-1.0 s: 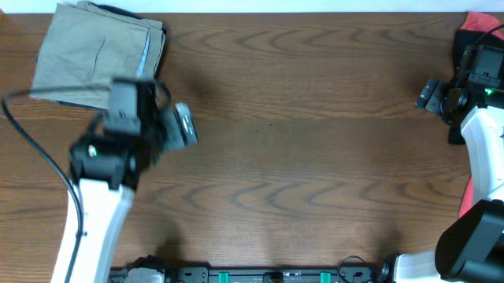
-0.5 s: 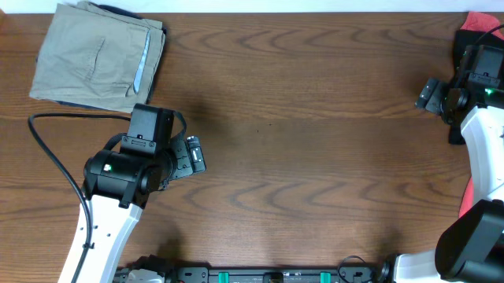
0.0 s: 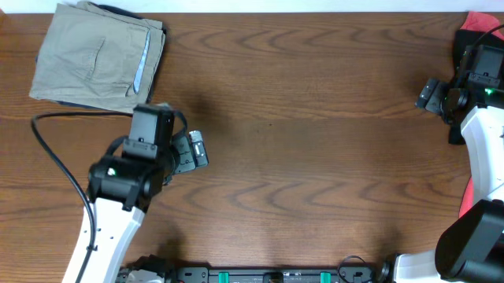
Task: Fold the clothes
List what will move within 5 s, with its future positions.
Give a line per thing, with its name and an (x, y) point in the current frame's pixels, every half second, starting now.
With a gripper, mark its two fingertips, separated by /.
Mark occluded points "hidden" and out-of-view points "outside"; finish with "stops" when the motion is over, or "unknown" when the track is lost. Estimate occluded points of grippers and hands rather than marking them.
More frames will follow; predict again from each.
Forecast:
robot's left gripper: (163, 150)/(203, 142) (151, 159)/(189, 158) (139, 162)/(178, 158) (139, 157)/(177, 156) stops
robot's right gripper: (430, 97)/(471, 114) (430, 97)/(471, 114) (430, 97)/(471, 114) (430, 97)/(471, 114) (430, 97)/(471, 114) (430, 97)/(471, 114) (430, 97)/(471, 114) (435, 92)/(477, 110) (462, 73)/outside (477, 118)/outside (418, 158)/(470, 172)

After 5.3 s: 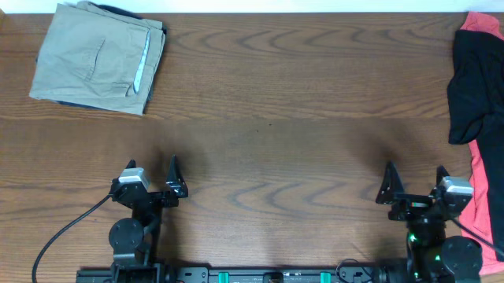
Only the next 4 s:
robot's right gripper: (390, 161)/(437, 166) (370, 153)/(415, 149) (366, 158)/(408, 157) stops

